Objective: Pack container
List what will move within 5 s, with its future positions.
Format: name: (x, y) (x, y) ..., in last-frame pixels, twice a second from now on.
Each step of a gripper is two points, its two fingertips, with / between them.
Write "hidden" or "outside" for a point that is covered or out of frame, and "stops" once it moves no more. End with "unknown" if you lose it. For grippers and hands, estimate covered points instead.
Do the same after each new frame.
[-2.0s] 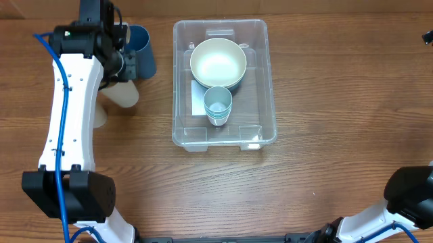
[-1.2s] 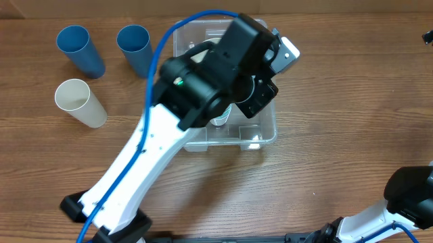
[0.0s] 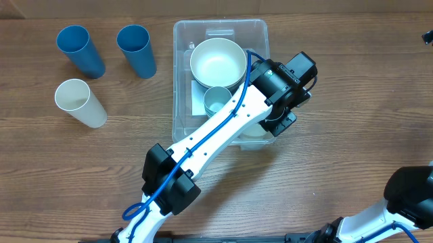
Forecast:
cream cup: (80, 103) (80, 103) (80, 103) (80, 103) (80, 103) (149, 66) (218, 28) hidden hidden (256, 116) (256, 116)
robot's left gripper: (272, 124)/(272, 124) (262, 106)/(284, 129) (149, 36)/(187, 39) (72, 94)/(115, 85) (78, 98)/(113, 89) (102, 100)/(102, 100) (210, 44)/(210, 44) (252, 114)/(252, 114) (261, 116)/(261, 116) (253, 86)/(275, 113) (108, 24)/(144, 27)

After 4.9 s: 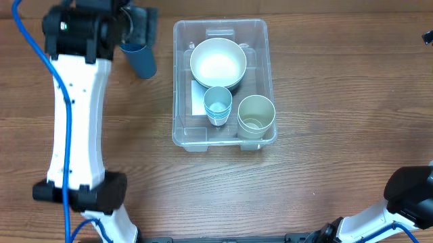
dark blue cup: (137, 51) (137, 51) (137, 51) (134, 53) hidden hidden (191, 115) (194, 121) stops
robot's left gripper: (110, 20)/(150, 25) (131, 37)/(161, 41) (146, 44)/(151, 45) (150, 51)/(150, 51) (166, 46)/(166, 46) (212, 98)/(212, 98) (202, 114)/(202, 114) (207, 125)/(207, 125) (196, 133)/(207, 139) (194, 78)/(222, 92) (32, 30)/(74, 16)

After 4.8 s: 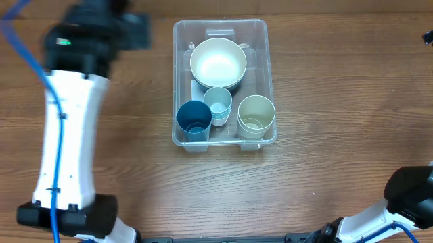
dark blue cup: hidden hidden (80, 51) (80, 51) (80, 51) hidden hidden (191, 111) (192, 113) stops
robot's left gripper: (92, 28)/(137, 26) (59, 50)/(92, 40) (66, 49)/(98, 41) (53, 31)/(85, 23) (86, 45)/(107, 41) (104, 48)/(104, 48) (181, 50)/(182, 51) (196, 102)/(196, 102) (198, 115)/(198, 115) (190, 107)/(214, 119) (129, 102)/(179, 113)

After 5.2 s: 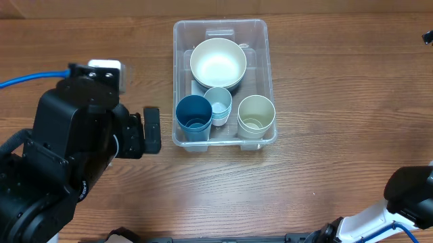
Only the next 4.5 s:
robot's left gripper: (101, 109)/(156, 112) (75, 152)/(122, 141) (103, 176)/(132, 153) (118, 150)/(156, 147) (123, 148)/(159, 152) (117, 149)/(153, 150) stops
robot's right gripper: (427, 39)/outside (427, 39)/outside (427, 39)/outside (427, 39)/outside (427, 39)/outside (427, 39)/outside (341, 22)/(371, 46) (324, 114)/(357, 116) (306, 135)/(341, 130) (303, 138)/(337, 135)

